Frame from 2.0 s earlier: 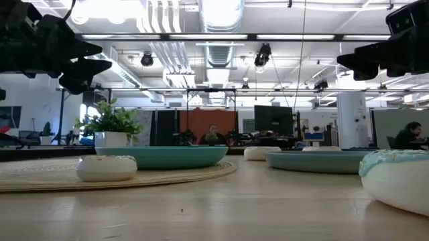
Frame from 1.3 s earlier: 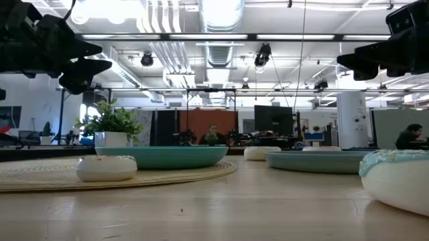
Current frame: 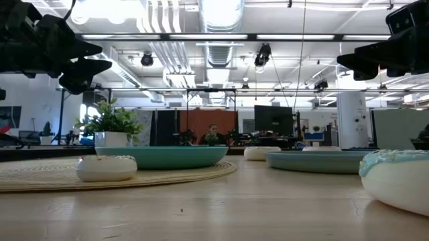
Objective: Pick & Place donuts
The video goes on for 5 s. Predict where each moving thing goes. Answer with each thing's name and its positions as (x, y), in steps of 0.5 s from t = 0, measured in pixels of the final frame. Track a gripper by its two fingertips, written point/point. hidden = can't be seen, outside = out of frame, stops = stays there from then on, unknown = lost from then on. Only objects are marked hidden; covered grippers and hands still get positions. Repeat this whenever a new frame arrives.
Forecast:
robot's right gripper: (353, 54)/(338, 61) (353, 54)/(338, 61) (353, 54)/(338, 61) (353, 54)/(338, 61) (353, 54)/(338, 61) (353, 54)/(338, 61) (353, 54)/(338, 61) (353, 54)/(338, 61) (353, 54)/(338, 61) (347, 47)/(341, 72) (328, 63)/(329, 84)

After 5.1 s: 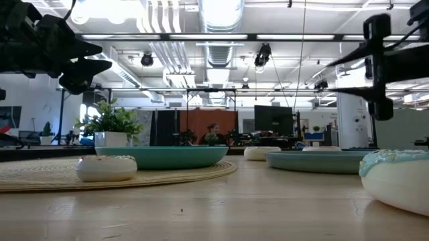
large donut with pink drizzle: (322, 153) (322, 153) (322, 153) (321, 153) (316, 135) (353, 119) (359, 127) (354, 142) (352, 152) stops
robot's right gripper: (325, 71)/(328, 91) (341, 123)/(358, 133) (324, 141)/(342, 148) (323, 155)/(340, 159) (322, 143)/(322, 143) (354, 119)/(354, 119) (364, 143)/(364, 143) (349, 147)/(353, 153) (350, 125)/(352, 138) (308, 130)/(325, 135) (276, 145)/(295, 152)

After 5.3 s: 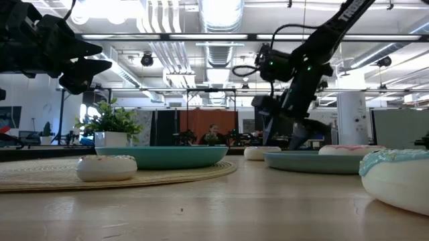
large donut with pink drizzle: (353, 155) (352, 155) (352, 155) (351, 155) (364, 156) stops
large cream donut: (263, 153) (285, 141) (307, 128) (319, 138) (333, 145) (335, 148) stops
large blue-frosted sprinkle donut: (416, 182) (416, 182) (416, 182) (416, 182) (416, 182) (416, 182) (416, 182) (416, 182) (416, 182) (417, 182) (396, 155)
gray-blue plate: (331, 162) (330, 162) (330, 162) (329, 162) (340, 163) stops
robot's right gripper: (265, 147)/(286, 155) (261, 149)/(269, 152) (307, 127)/(308, 127) (323, 137)/(325, 138) (329, 139)/(336, 144) (331, 113)/(333, 122) outside outside (419, 143)/(381, 167) outside/(382, 186) (402, 168)/(386, 168)

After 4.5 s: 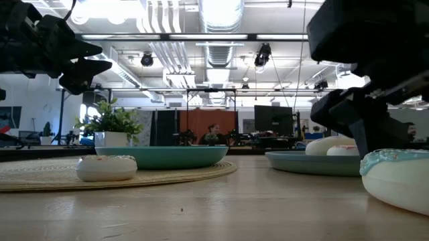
large donut with pink drizzle: (367, 157) (367, 157) (367, 157) (381, 157) (389, 157) (394, 157) (398, 157) stops
large cream donut: (334, 148) (334, 148) (334, 148) (347, 148) (354, 148) (358, 148) stops
large blue-frosted sprinkle donut: (417, 182) (396, 155) (292, 133) (296, 139) (305, 144) (309, 146) stops
gray-blue plate: (343, 163) (343, 163) (343, 163) (354, 164) (360, 164) (365, 165) (369, 165) stops
robot's left gripper: (108, 70)/(101, 60) (108, 70)/(101, 60) (108, 71)/(101, 61) (108, 72)/(102, 60) (108, 72)/(102, 59) (108, 72)/(102, 59) (108, 69)/(104, 52) (113, 74)/(114, 60) (123, 70)/(124, 56) (157, 93)/(163, 83) (162, 130)/(169, 127)
robot's right gripper: outside/(382, 186) (402, 168)/(386, 168) (266, 121)/(265, 120) (291, 141)/(290, 141) (300, 143)/(298, 142) (308, 135)/(300, 136) (306, 110)/(295, 113) (251, 92)/(258, 100) (248, 100)/(256, 106) stops

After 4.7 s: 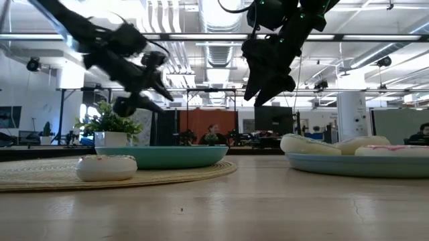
small pale blue donut: hidden hidden hidden hidden (163, 123) (133, 141) hidden hidden hidden hidden hidden
robot's left gripper: (166, 109)/(173, 100) (171, 132)/(178, 128) (166, 147)/(172, 145) (169, 153)/(171, 153) (164, 106)/(164, 106) (135, 142)/(135, 141) (130, 118)/(133, 117) (129, 129)/(138, 128) (134, 151)/(143, 151) (148, 142)/(148, 142) (167, 110)/(167, 110)
robot's right gripper: (246, 100)/(255, 106) (248, 101)/(256, 107) (252, 107)/(260, 112) (253, 108)/(261, 113) (256, 102)/(264, 107) (255, 97)/(263, 104) (255, 93)/(263, 101) (254, 94)/(262, 101) (255, 95)/(262, 102) stops

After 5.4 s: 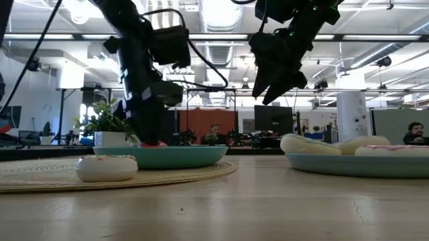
robot's left gripper: (152, 146)/(153, 146) (134, 124)/(137, 122) (1, 133)/outside outside outside outside outside outside outside outside outside
robot's right gripper: (255, 97)/(264, 104) (255, 95)/(264, 102) (250, 92)/(259, 100) (244, 87)/(253, 96) (244, 87)/(253, 96) (243, 96)/(253, 103) (241, 100)/(251, 108) stops

